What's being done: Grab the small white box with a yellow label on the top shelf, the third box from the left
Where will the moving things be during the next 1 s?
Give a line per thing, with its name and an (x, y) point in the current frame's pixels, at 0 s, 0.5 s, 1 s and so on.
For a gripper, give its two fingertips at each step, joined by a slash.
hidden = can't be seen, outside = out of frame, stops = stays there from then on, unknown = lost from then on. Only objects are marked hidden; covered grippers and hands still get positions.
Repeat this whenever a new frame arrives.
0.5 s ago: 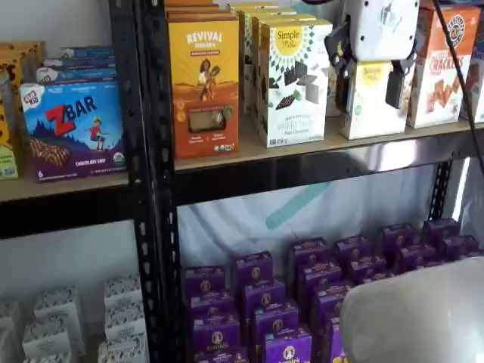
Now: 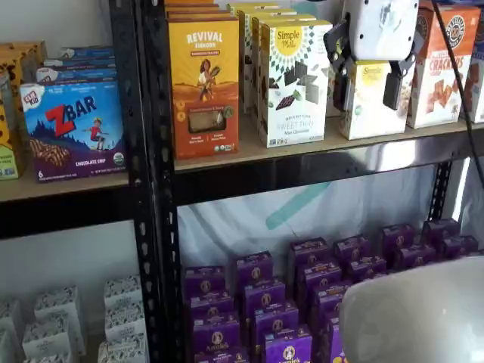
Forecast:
white robot gripper with black fingers: (339, 108)/(391, 107) (344, 104)/(394, 100) (354, 88)/(397, 84)

